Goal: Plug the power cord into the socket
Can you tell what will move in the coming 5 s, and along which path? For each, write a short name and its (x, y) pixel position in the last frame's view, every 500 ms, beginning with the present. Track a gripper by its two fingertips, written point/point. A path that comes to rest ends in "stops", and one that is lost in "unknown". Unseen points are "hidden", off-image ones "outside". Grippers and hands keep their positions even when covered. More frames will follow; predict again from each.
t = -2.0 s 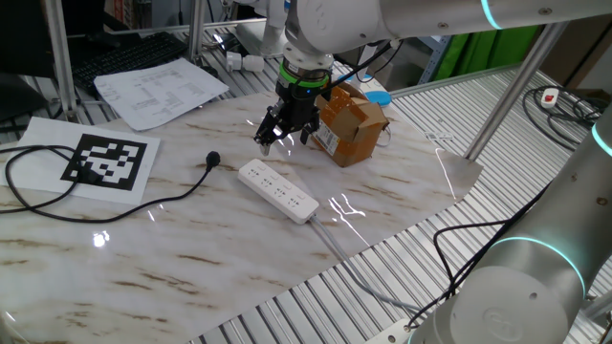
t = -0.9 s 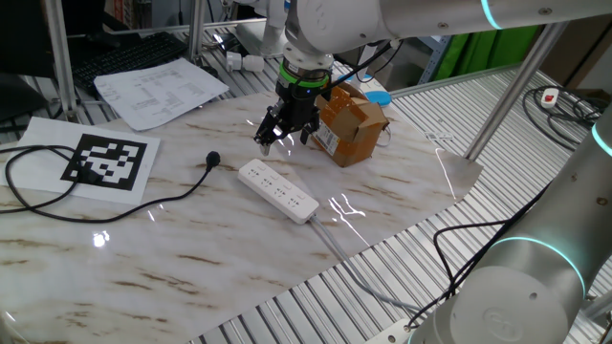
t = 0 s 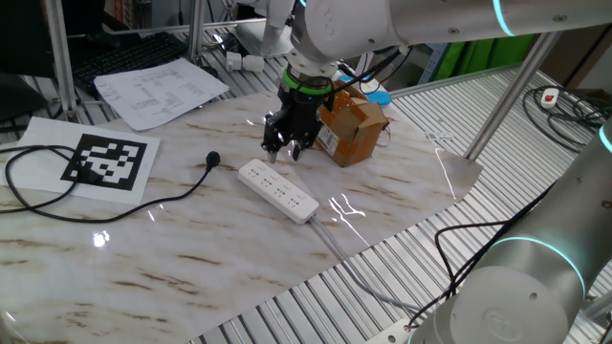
gripper: (271, 161)/(292, 160) (272, 169)/(275, 169) (268, 171)/(268, 171) (260, 167)/(260, 167) (259, 169)/(259, 169) (259, 169)/(259, 169) (259, 169)/(259, 169) (242, 156)/(242, 156) (227, 148)/(227, 148) (224, 151)/(227, 152) (214, 148)/(229, 154)

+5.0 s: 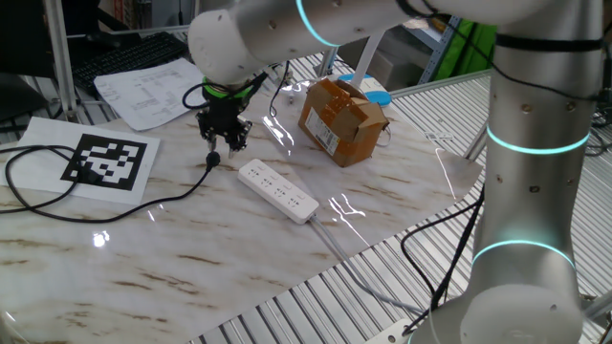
gripper: (217, 150)/(228, 154) (213, 148)/(228, 154) (212, 147)/(226, 153) (210, 145)/(225, 151) (213, 146)/(222, 150) (211, 145)/(226, 151) (209, 146)/(224, 152) stops

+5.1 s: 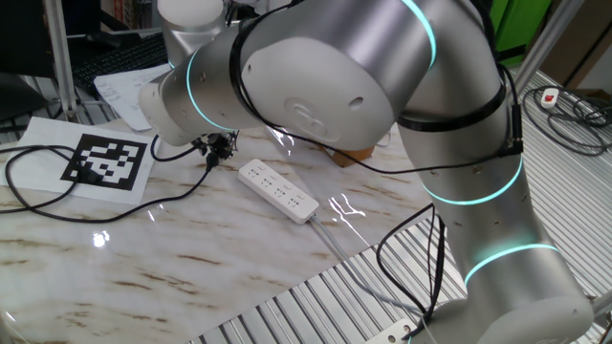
black power cord plug: (212, 160) (212, 160) (212, 160) (212, 160) (213, 159) (217, 156) (222, 154) (232, 154) (244, 160) (252, 165) (254, 165)
gripper: (206, 150)/(220, 156) (207, 150)/(221, 156) (207, 151)/(221, 157) (211, 153)/(218, 156) (212, 154)/(218, 156) (216, 151)/(222, 153) (222, 149)/(229, 151) (235, 150)/(241, 152) (247, 161)/(253, 163) (251, 159)/(257, 161) (257, 163)/(263, 166)

